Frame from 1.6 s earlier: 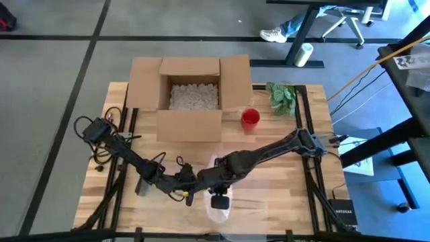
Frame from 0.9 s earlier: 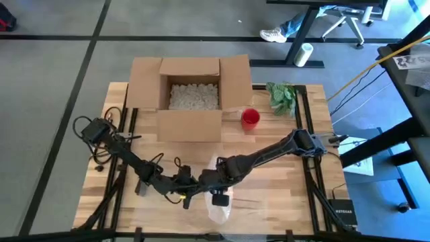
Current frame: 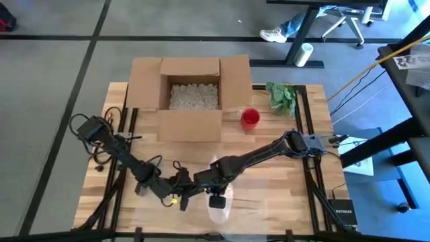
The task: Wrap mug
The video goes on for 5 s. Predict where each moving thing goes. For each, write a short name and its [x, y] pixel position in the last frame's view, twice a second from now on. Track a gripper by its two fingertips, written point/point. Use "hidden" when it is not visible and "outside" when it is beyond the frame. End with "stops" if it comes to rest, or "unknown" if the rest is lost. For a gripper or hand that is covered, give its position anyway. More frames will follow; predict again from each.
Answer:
bubble-wrapped orange cup: [219, 190] [219, 189] [218, 189] [219, 189] [220, 191] [225, 200] [208, 182] [180, 124] [191, 92] [202, 100] [219, 108]
open cardboard box: [191, 98] [191, 98] [191, 98] [191, 98] [191, 98] [191, 98] [191, 98] [191, 98] [191, 98] [196, 97] [209, 104]
left gripper: [206, 190]/[206, 188] [205, 195]/[204, 192] [199, 197]/[199, 194] [188, 195]/[188, 192] [179, 194]/[179, 191] [179, 194]/[179, 191] [179, 193]/[179, 191] [183, 186]/[183, 184] [185, 177]/[185, 175] [187, 174]/[187, 171] [190, 169]/[189, 167]
right gripper: [214, 192]/[214, 178] [216, 191]/[216, 176] [217, 190]/[217, 174] [217, 188]/[217, 173] [217, 187]/[217, 173] [220, 189]/[220, 176] [207, 168]/[209, 155] [181, 114]/[186, 100] [194, 83]/[201, 72] [199, 99]/[205, 89] [216, 106]/[220, 95]

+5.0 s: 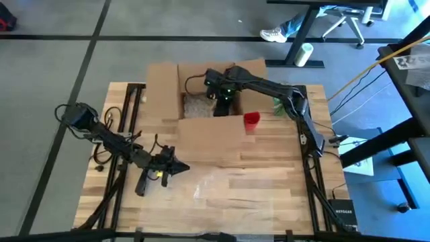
red mug: [250, 119] [250, 119] [250, 119] [250, 119] [250, 119] [250, 119] [250, 119] [250, 119] [251, 119] [267, 121] [255, 154]
left gripper: [190, 169]/[189, 167] [190, 169]/[189, 167] [190, 169]/[189, 167] [190, 169]/[189, 167] [189, 172]/[188, 170] [188, 175]/[187, 173] stops
right gripper: [216, 106]/[220, 95] [214, 106]/[220, 93] [210, 103]/[218, 89] [215, 92]/[224, 79] [239, 100]/[246, 88] [253, 125]/[256, 112] [250, 131]/[253, 115] [245, 125]/[249, 110] [245, 124]/[249, 112] [261, 125]/[266, 114] [253, 159]/[254, 147]

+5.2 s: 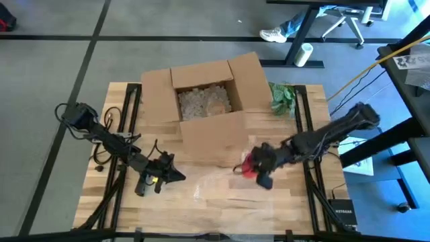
red mug: [251, 167] [234, 174] [217, 182] [215, 186] stops
left gripper: [186, 179]/[185, 177] [182, 185]/[181, 183] [177, 192]/[176, 189] [176, 197]/[175, 195] [174, 193]/[174, 190] [174, 192]/[174, 189] [175, 192]/[174, 189] [175, 190]/[174, 188] [176, 187]/[175, 185] [177, 187]/[176, 185] [180, 185]/[179, 182]
right gripper: [250, 173]/[249, 161] [234, 182]/[233, 169] [218, 191]/[217, 178] [216, 194]/[215, 181] [215, 195]/[214, 181] [216, 196]/[215, 180] [218, 197]/[216, 178] [234, 207]/[234, 188] [261, 224]/[264, 207] [259, 221]/[266, 206] [262, 199]/[267, 188]

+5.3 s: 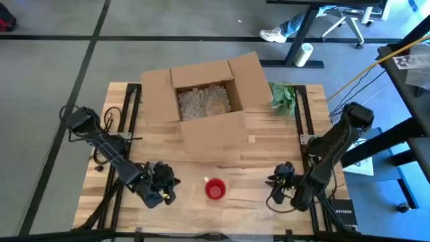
clear bubble wrap sheet: [214, 202] [214, 202] [209, 203] [204, 203] [201, 204] [200, 204] [200, 204] [200, 204] [200, 204] [198, 203] [196, 202]
left gripper: [181, 182]/[180, 180] [182, 182]/[181, 179] [182, 183]/[181, 181] [181, 185]/[181, 183] [181, 187]/[180, 184] [180, 188]/[180, 186] [180, 188]/[179, 186] [181, 189]/[181, 187] [185, 198]/[184, 196] [185, 203]/[185, 201] [186, 208]/[185, 206]
right gripper: [265, 183]/[267, 177] [266, 182]/[267, 179] [247, 182]/[248, 179] [228, 182]/[229, 179] [204, 189]/[204, 186] [193, 191]/[193, 189] [197, 189]/[198, 182] [214, 194]/[214, 181] [208, 192]/[208, 181] stops

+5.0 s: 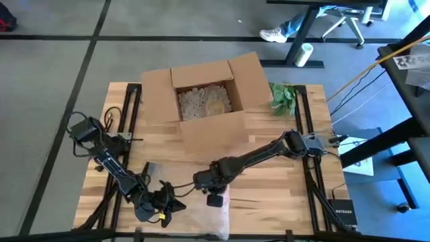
left gripper: [186, 208]/[185, 206] [193, 214]/[190, 208] [204, 213]/[198, 200] [205, 218]/[199, 202] [207, 219]/[200, 202] [210, 206]/[204, 196] [209, 203]/[204, 194] [208, 200]/[204, 192] [206, 198]/[203, 191] [198, 204]/[195, 199] [198, 203]/[195, 197]

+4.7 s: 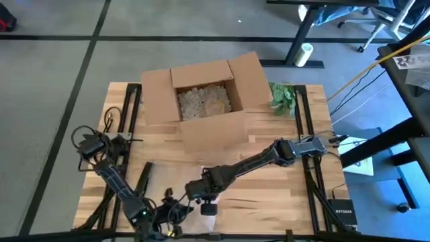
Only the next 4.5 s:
left gripper: [193, 209]/[190, 204] [201, 198]/[198, 193] [201, 196]/[198, 191] [201, 194]/[198, 190] [202, 194]/[199, 190] [203, 194]/[199, 189] [198, 194]/[195, 191] [191, 195]/[189, 193] [179, 199]/[177, 197] [171, 200]/[169, 198]

